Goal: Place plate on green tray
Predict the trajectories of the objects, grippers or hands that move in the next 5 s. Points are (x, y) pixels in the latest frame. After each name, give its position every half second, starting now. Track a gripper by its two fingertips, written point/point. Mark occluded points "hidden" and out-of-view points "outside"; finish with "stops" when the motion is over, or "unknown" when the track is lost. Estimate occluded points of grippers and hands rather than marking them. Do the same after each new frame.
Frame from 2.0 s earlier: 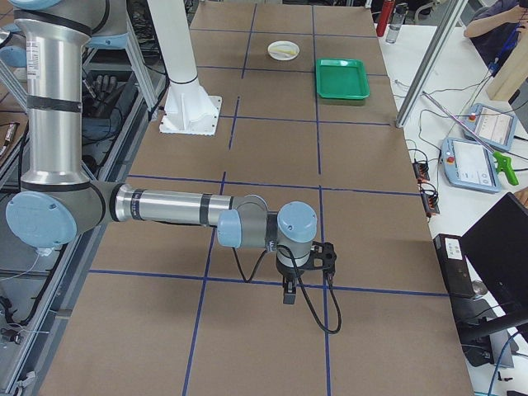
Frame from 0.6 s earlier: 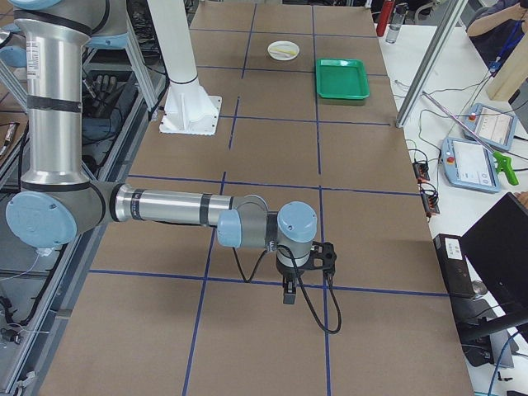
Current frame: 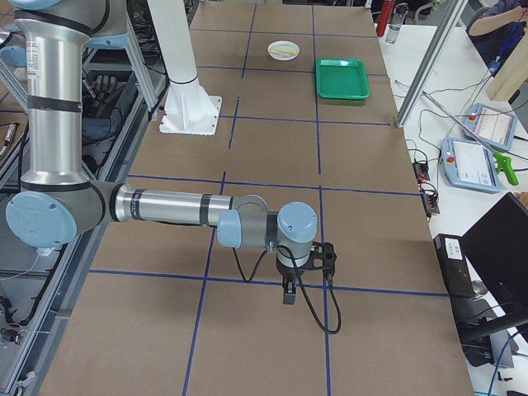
white plate with utensils: (283, 50) (283, 50) (283, 50) (283, 50) (283, 50) (283, 50) (283, 50) (281, 51) (282, 49) (285, 45) (295, 46)
robot's left gripper: outside (302, 10)/(299, 17) (301, 33)/(298, 40) (299, 39)/(296, 46) (295, 38)/(290, 45) (288, 41)/(282, 48) (285, 45)/(281, 50) (283, 47)/(282, 49) (281, 47)/(281, 47) (284, 41)/(284, 41) (292, 38)/(292, 38)

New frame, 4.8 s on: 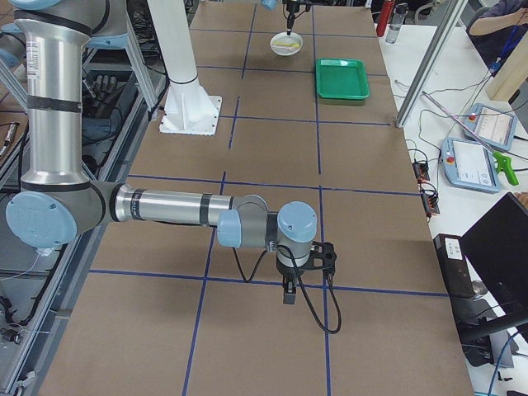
white plate with utensils: (286, 44) (304, 49) (322, 55) (333, 61) (334, 68) (336, 74) stops
robot's left gripper: (286, 38)/(286, 38) (302, 42)/(302, 42) (320, 48)/(320, 48) (331, 54)/(331, 55) (333, 62)/(334, 62) (331, 69)/(331, 69) (333, 65)/(334, 68) (333, 41)/(334, 46) (315, 20)/(314, 26) (291, 7)/(288, 12) outside/(283, 5)

